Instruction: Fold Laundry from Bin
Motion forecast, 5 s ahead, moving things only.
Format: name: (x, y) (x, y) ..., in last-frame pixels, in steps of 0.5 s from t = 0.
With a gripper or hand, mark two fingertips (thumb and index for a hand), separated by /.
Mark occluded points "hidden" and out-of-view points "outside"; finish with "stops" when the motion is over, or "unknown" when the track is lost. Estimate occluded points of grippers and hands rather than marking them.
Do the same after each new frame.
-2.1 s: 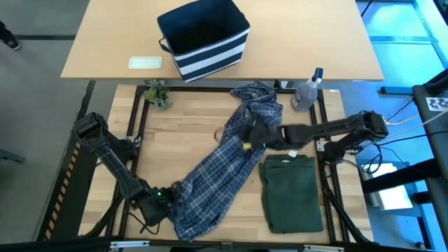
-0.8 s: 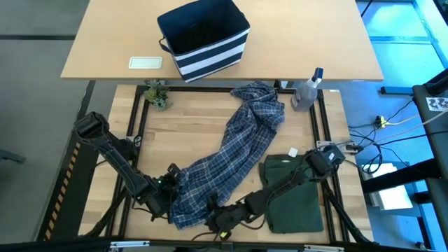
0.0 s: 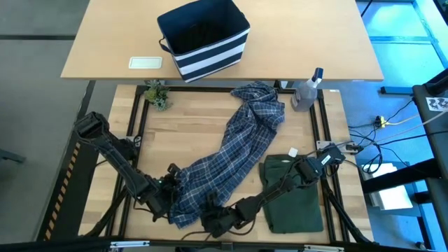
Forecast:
blue plaid pajama pants: (229, 158) (230, 157) (229, 156) (229, 154) (230, 151) (231, 149) (232, 147) (232, 147) (232, 147) (232, 147) (229, 151)
robot's left gripper: (179, 183)/(179, 183) (173, 182)/(173, 182) (162, 181)/(161, 184) (167, 203)/(165, 208) (173, 199)/(171, 204) (172, 193)/(170, 198) (176, 191)/(171, 201) (178, 195)/(171, 208) (176, 183)/(172, 195) (175, 179)/(174, 185) (172, 187)/(172, 187)
robot's right gripper: (200, 212)/(199, 206) (204, 204)/(204, 203) (207, 194)/(207, 194) (203, 183)/(203, 183) (200, 172)/(200, 172) (199, 172)/(199, 172) (199, 172)/(199, 172) (199, 171)/(199, 171) (199, 171)/(199, 171) (199, 173)/(199, 173) (205, 185)/(205, 185)

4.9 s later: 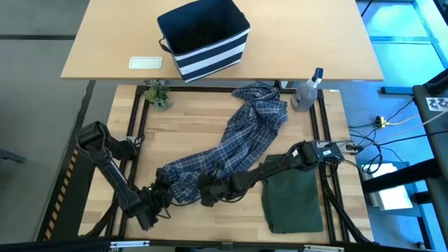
blue plaid pajama pants: (231, 148) (223, 159) (215, 169) (211, 172) (217, 167) (219, 166) (220, 165) (223, 162) (227, 157) (234, 149) (237, 144)
robot's left gripper: (173, 184)/(173, 184) (163, 208)/(163, 208) (154, 204)/(154, 204) (153, 209)/(153, 209) (171, 191)/(171, 192) (170, 193)/(170, 193) (163, 195)/(163, 195) (175, 182)/(175, 182) (186, 167)/(186, 167) (201, 142)/(201, 142) (227, 125)/(227, 125)
robot's right gripper: (202, 180)/(202, 180) (201, 220)/(201, 218) (209, 201)/(211, 193) (225, 167)/(229, 161) (222, 167)/(222, 167) (202, 182)/(202, 182) (200, 184)/(201, 184) (227, 155)/(227, 155) (225, 137)/(225, 137) (238, 114)/(238, 113) (258, 110)/(259, 110)

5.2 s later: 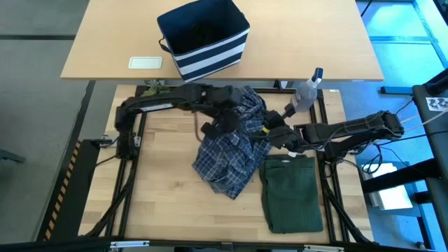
robot's left gripper: (235, 121)/(235, 121) (246, 116)/(243, 121) (230, 111)/(226, 119) (215, 129)/(214, 131) (208, 153)/(207, 153) (202, 150)/(202, 150) (193, 162)/(193, 162) (194, 160)/(193, 166) (196, 160)/(195, 168) (199, 162)/(198, 170) (201, 160)/(201, 168)
robot's right gripper: (260, 110)/(261, 110) (267, 108)/(268, 108) (265, 113)/(265, 112) (241, 140)/(241, 139) (238, 141)/(238, 141) (260, 132)/(260, 132) (234, 154)/(234, 154) (221, 175)/(222, 169) (215, 186)/(214, 178) (217, 184)/(216, 176) (219, 182)/(218, 176)

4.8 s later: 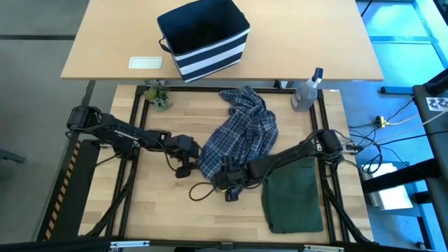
human hand: outside outside outside (13, 31)/(21, 31) (26, 106)/(34, 104) (47, 173)/(56, 170) outside outside outside outside outside
robot's left gripper: (201, 161)/(200, 169) (202, 159)/(201, 164) (200, 150)/(200, 150) (199, 143)/(199, 144) (192, 141)/(191, 146) (199, 159)/(198, 165) (204, 152)/(203, 157) (205, 147)/(204, 152) stops
robot's right gripper: (219, 182)/(218, 174) (219, 184)/(219, 183) (233, 186)/(233, 186) (230, 178)/(230, 178) (228, 174)/(228, 174) (227, 172)/(227, 172) (225, 176)/(224, 170) (211, 182)/(210, 174) (210, 173)/(210, 165) (212, 174)/(212, 167) (215, 187)/(215, 187)

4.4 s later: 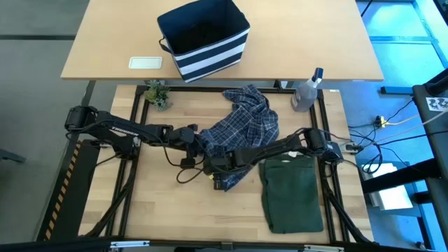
robot's left gripper: (206, 147)/(205, 153) (207, 147)/(207, 152) (207, 143)/(207, 148) (205, 137)/(205, 143) (204, 146)/(203, 151) (210, 161)/(208, 167) (213, 159)/(211, 165) (213, 158)/(211, 163) (211, 167)/(209, 172) (206, 175)/(203, 180) (206, 158)/(205, 163)
robot's right gripper: (212, 174)/(212, 166) (214, 183)/(213, 182) (229, 195)/(229, 195) (222, 186)/(222, 185) (223, 195)/(223, 190) (228, 221)/(230, 217) (229, 207)/(234, 202) (223, 198)/(229, 192) (228, 195)/(229, 194) (227, 193)/(227, 193) (232, 209)/(232, 209)

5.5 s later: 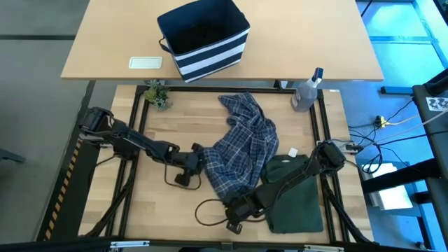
blue plaid pajama pants: (240, 149) (238, 153) (237, 156) (235, 157) (225, 160) (209, 168) (207, 169) (202, 172) (195, 175) stops
robot's left gripper: (204, 165)/(202, 170) (190, 172)/(187, 177) (205, 171)/(203, 177) (214, 175)/(212, 180) (195, 176)/(193, 180) (170, 184)/(168, 187) (182, 177)/(182, 178) (193, 179)/(192, 179) (179, 185)/(179, 186) (174, 187)/(173, 188) (174, 187)/(174, 187)
robot's right gripper: (231, 214)/(232, 212) (227, 223)/(229, 212) (234, 181)/(238, 172) (246, 154)/(246, 154) (246, 148)/(246, 148) (226, 175)/(226, 175) (218, 148)/(218, 148) (231, 121)/(231, 120) (234, 122)/(235, 118) (257, 132)/(258, 131) (254, 130)/(255, 130)

